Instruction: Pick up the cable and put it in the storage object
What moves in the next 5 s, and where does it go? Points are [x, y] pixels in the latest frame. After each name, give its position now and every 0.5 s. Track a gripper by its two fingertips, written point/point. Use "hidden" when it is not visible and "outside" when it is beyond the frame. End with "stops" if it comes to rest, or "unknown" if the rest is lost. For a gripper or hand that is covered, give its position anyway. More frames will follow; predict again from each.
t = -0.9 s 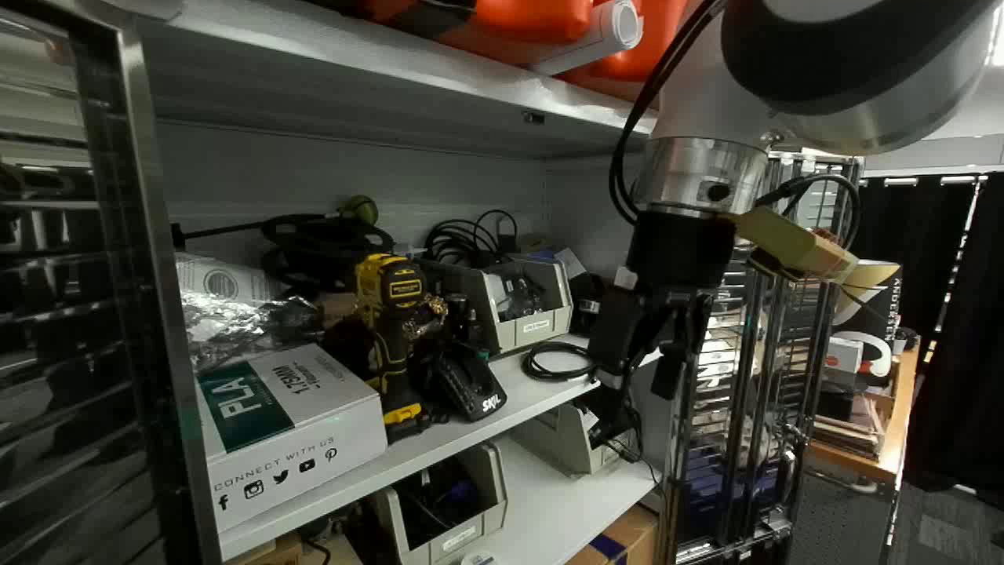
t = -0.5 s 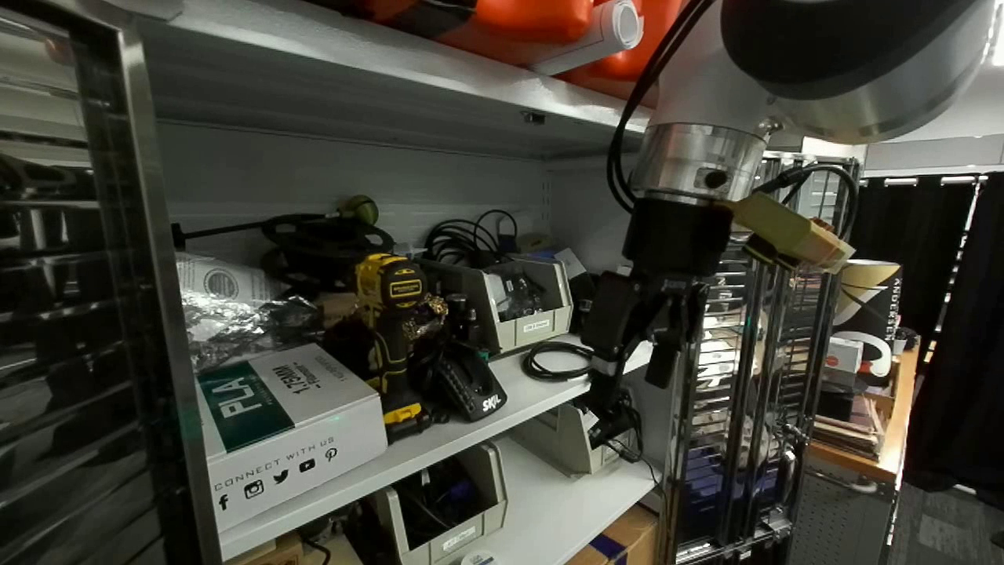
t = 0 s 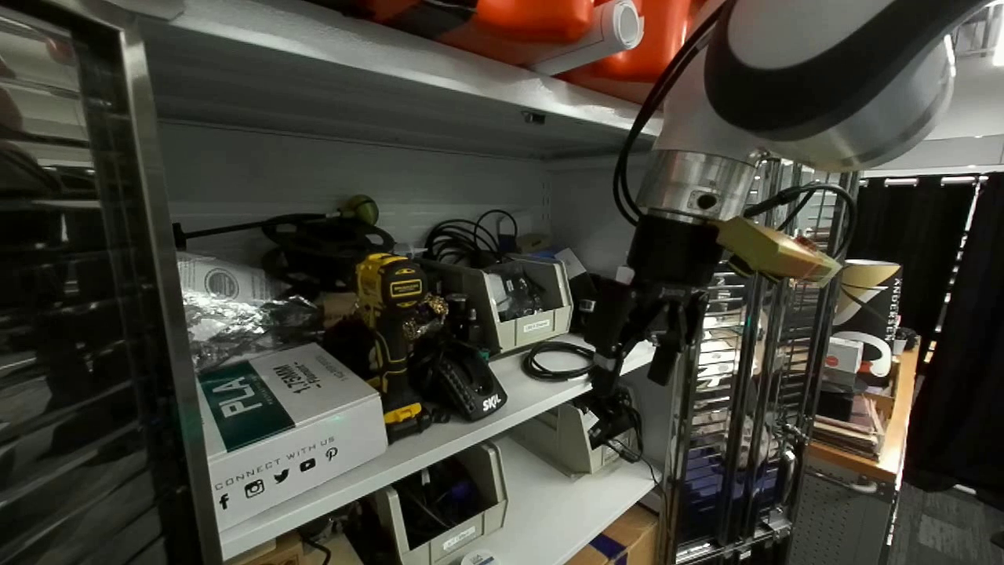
coiled black cable: [562, 363] [562, 363] [562, 363] [562, 363] [557, 365] [551, 368] [547, 372] [559, 353] [565, 304] [543, 287] [522, 269]
gripper: [655, 383]/[604, 393] [638, 385]/[589, 385] [623, 363]/[574, 359] [624, 360]/[576, 356] [618, 375]/[570, 372] [598, 376]/[575, 375] [592, 378]/[582, 378] [605, 355]/[594, 355] [612, 308]/[602, 307] [598, 266]/[589, 263] [558, 267]/[551, 263]

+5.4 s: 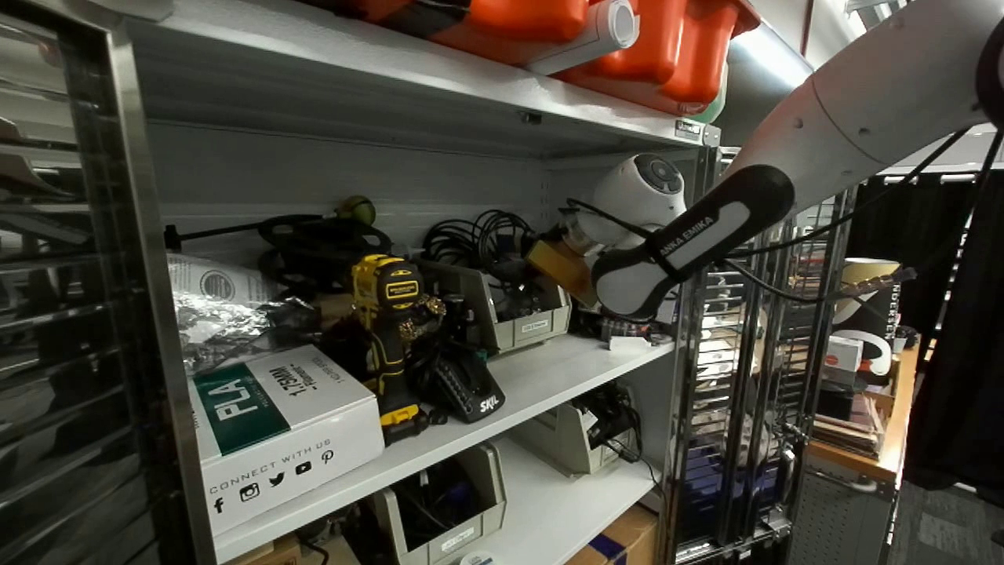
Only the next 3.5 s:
coiled black cable: [505, 254] [500, 266] [496, 278] stops
gripper: [532, 275]/[525, 271] [504, 275]/[497, 270] [522, 283]/[498, 269] [530, 284]/[492, 264] [557, 302]/[513, 286] [604, 339]/[551, 328] [671, 360]/[607, 348] [752, 361]/[690, 347]

